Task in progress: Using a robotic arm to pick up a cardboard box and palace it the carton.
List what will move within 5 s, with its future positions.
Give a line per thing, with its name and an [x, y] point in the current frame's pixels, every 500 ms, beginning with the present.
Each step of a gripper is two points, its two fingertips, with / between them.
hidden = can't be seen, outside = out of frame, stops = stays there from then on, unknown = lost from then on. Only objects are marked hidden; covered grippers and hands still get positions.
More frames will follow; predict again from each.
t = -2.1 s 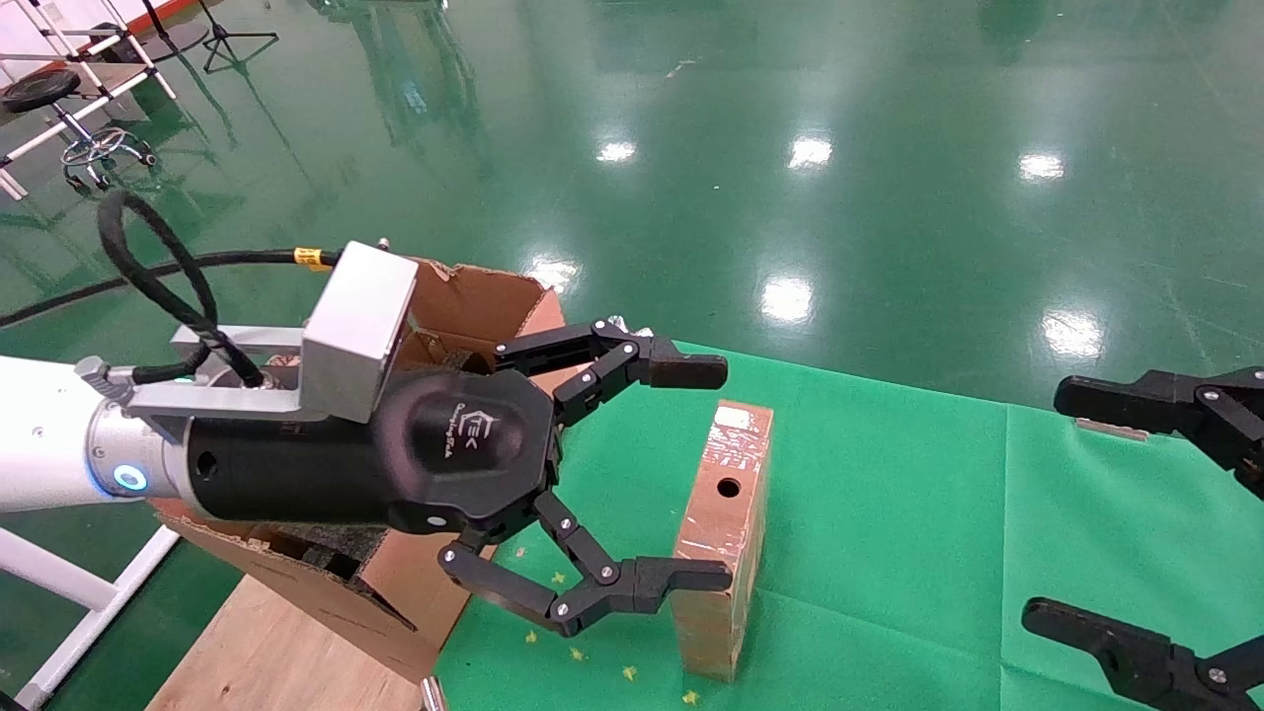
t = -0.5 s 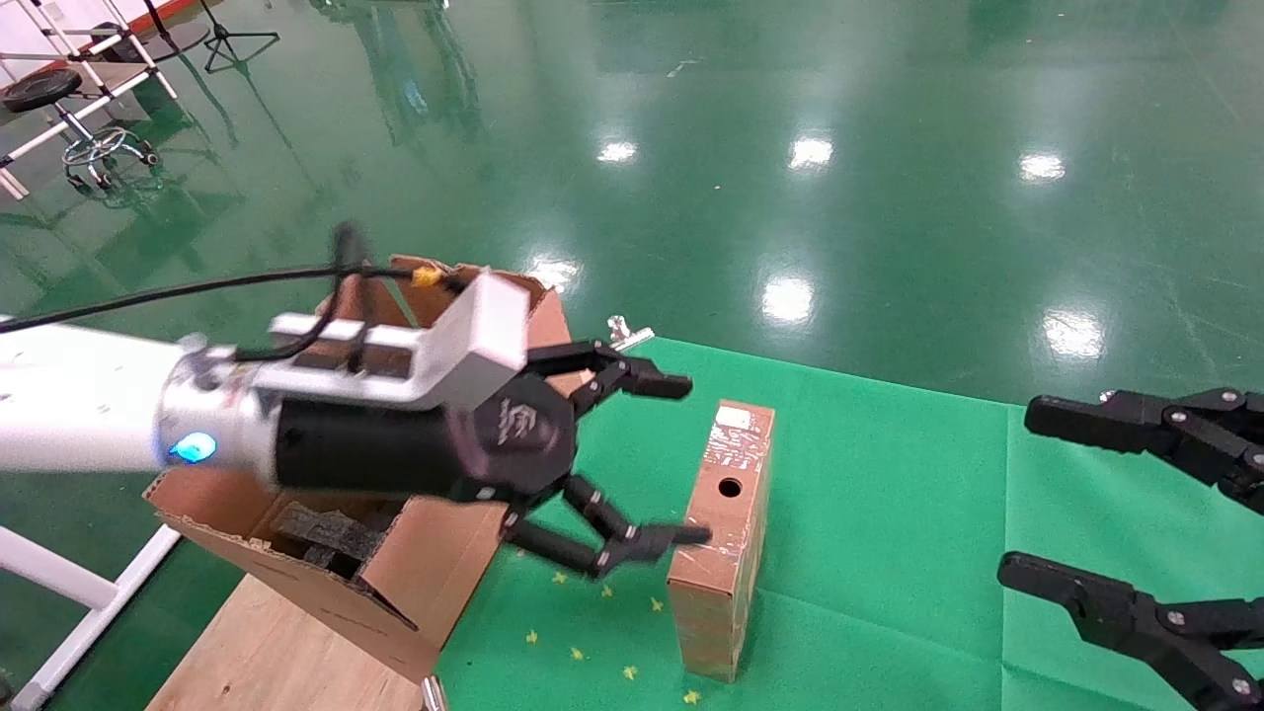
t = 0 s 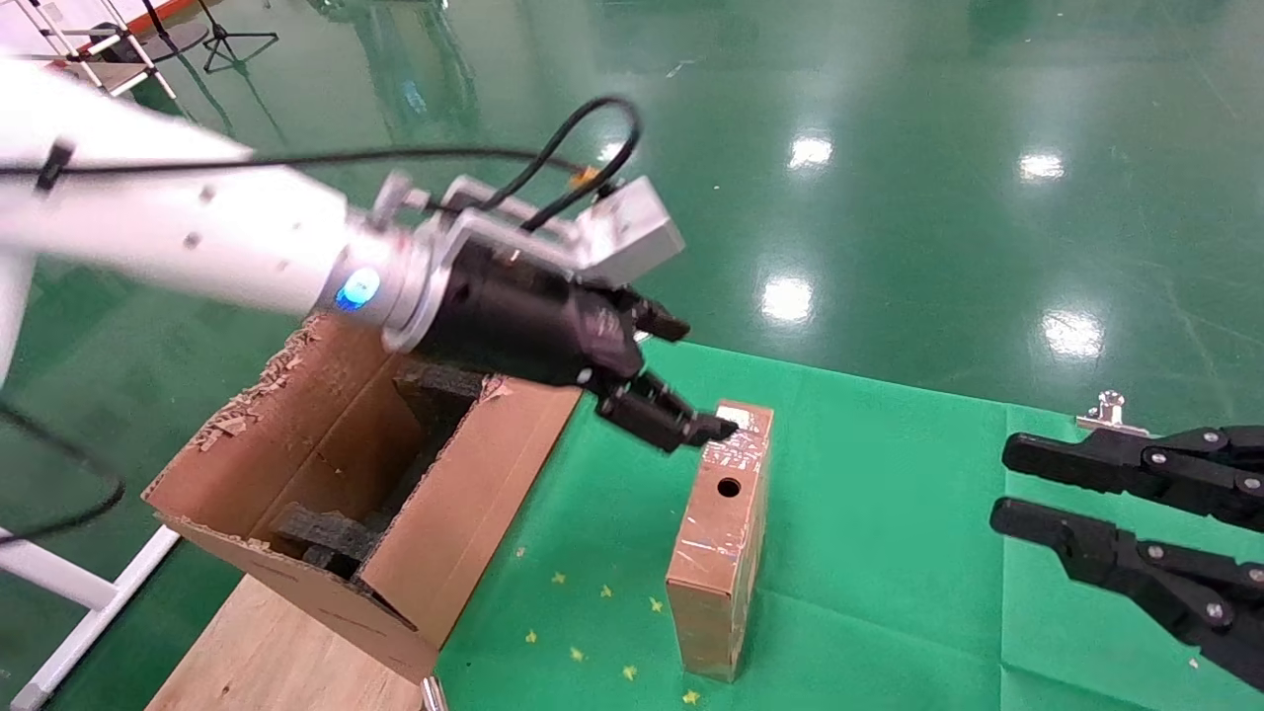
small taped cardboard box: [721, 541] [721, 541] [721, 541] [721, 541] [721, 541] [727, 547] [733, 427] [547, 219] [322, 286] [323, 355] [328, 407]
robot's left gripper: [723, 456]/[696, 367] [770, 481]/[718, 407] [779, 545]/[714, 477] [772, 559]/[707, 493] [772, 558]/[712, 496] [765, 541]/[724, 498] [738, 411]/[720, 391] [522, 194]/[508, 179] [318, 255]/[306, 242] [296, 346]/[283, 334] [293, 349]/[279, 341]
robot's right gripper: [1181, 601]/[1195, 513] [1177, 564]/[1181, 542] [1178, 558]/[1180, 547] [1178, 558]/[1180, 547] [1178, 575]/[1185, 531] [1189, 626]/[1209, 497] [1219, 680]/[1246, 472] [1231, 697]/[1259, 466] stops

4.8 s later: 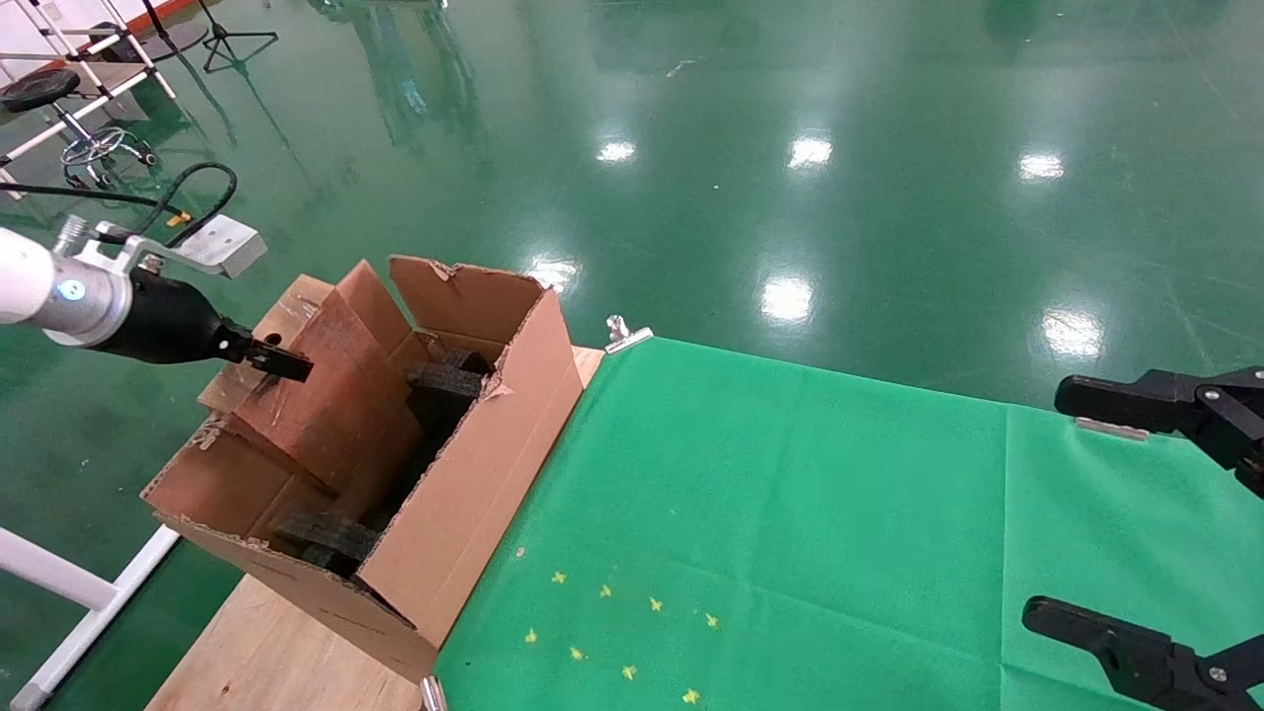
small taped cardboard box: [324, 397] [335, 423] [346, 449] [359, 472] [376, 484] [392, 495] stops
robot's left gripper: [295, 357]/[282, 347] [298, 362]/[285, 354] [319, 429]/[308, 422] [353, 452]/[343, 445] [358, 449]/[346, 441] [359, 432]/[334, 415] [390, 362]/[348, 330] [418, 325]/[374, 281] [505, 339]/[466, 290] [594, 365]/[563, 302] [664, 422]/[644, 328]

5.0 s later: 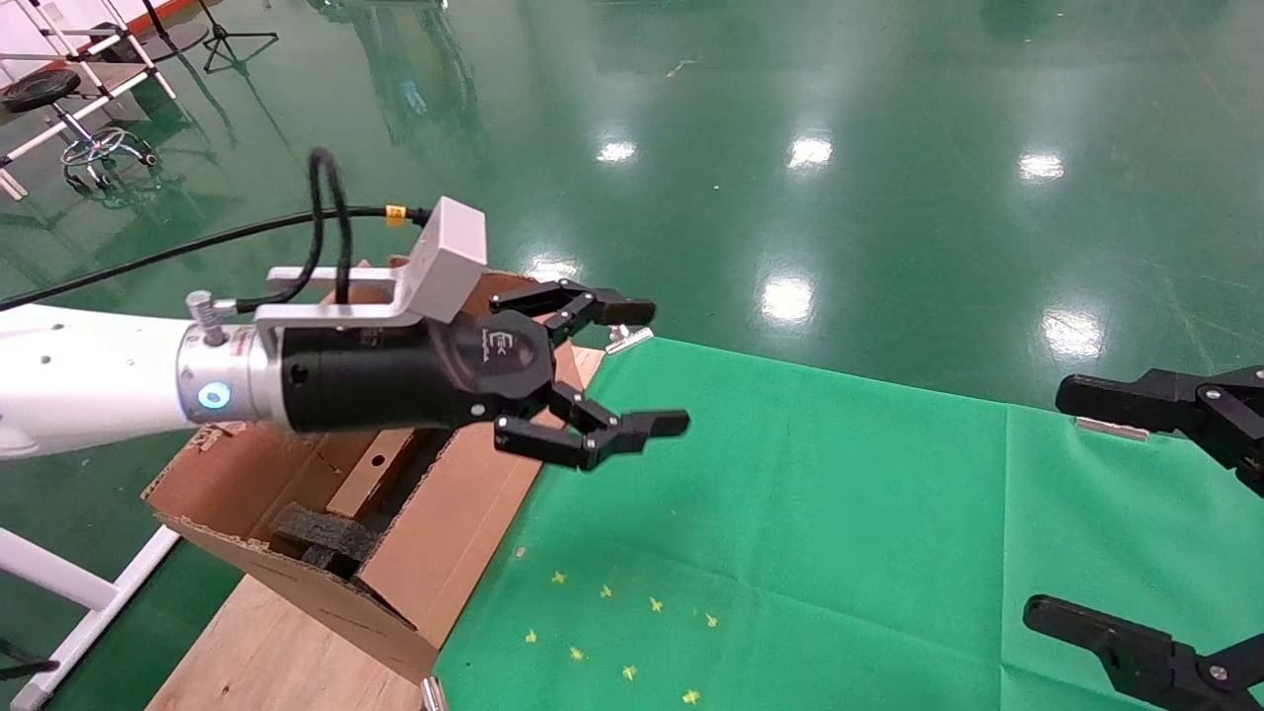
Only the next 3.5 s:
robot's left gripper: [664, 422]/[644, 328] [695, 559]/[698, 397] [691, 618]/[706, 428] [693, 601]/[704, 419] stops

